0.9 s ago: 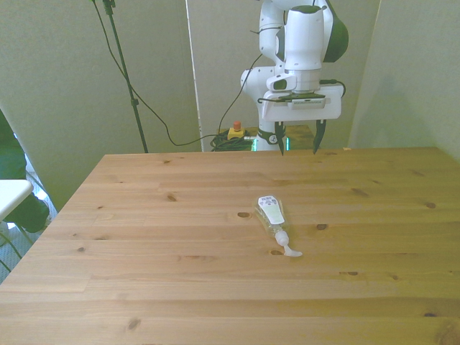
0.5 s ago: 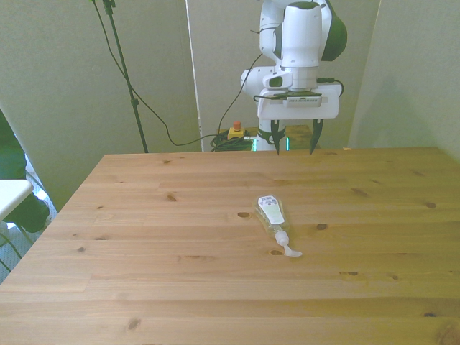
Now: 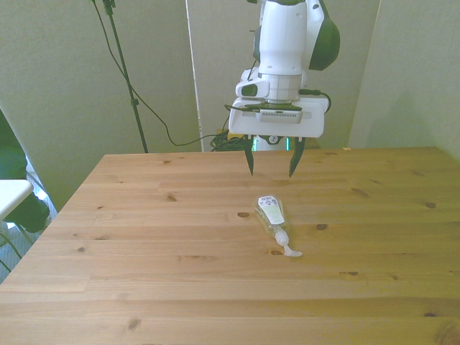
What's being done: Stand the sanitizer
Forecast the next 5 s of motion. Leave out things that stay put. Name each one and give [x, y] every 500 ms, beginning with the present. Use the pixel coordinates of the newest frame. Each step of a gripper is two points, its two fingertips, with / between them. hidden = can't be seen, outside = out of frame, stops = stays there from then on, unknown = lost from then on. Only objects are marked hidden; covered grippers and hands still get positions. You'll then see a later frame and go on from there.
clear sanitizer pump bottle: [275, 222] [275, 222] [275, 222] [275, 222] [275, 222] [275, 222] [275, 223] [280, 221] [285, 215] [276, 214] [266, 213]
robot gripper: [252, 175]/[290, 177] [263, 206]/[303, 207] [269, 232]/[310, 233] [270, 250]/[310, 252] [265, 254]/[305, 255] [270, 254]/[300, 255] [275, 254]/[290, 254] [277, 251]/[286, 252] [276, 228]/[285, 229] [265, 213]/[272, 216] [253, 197]/[260, 203]

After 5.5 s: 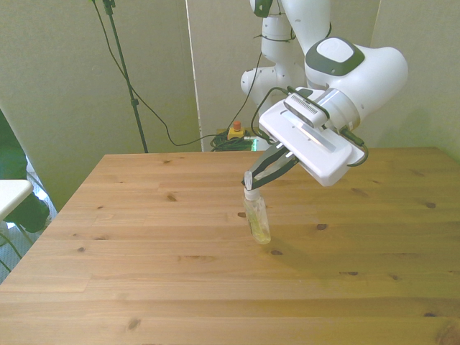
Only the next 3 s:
clear sanitizer pump bottle: [256, 212] [245, 217] [244, 221] [238, 221] stops
robot gripper: [242, 182]/[248, 190] [233, 187]/[238, 195] [232, 190]/[238, 199] [231, 187]/[242, 205] [238, 179]/[257, 200] [247, 171]/[274, 192] [253, 166]/[285, 188]

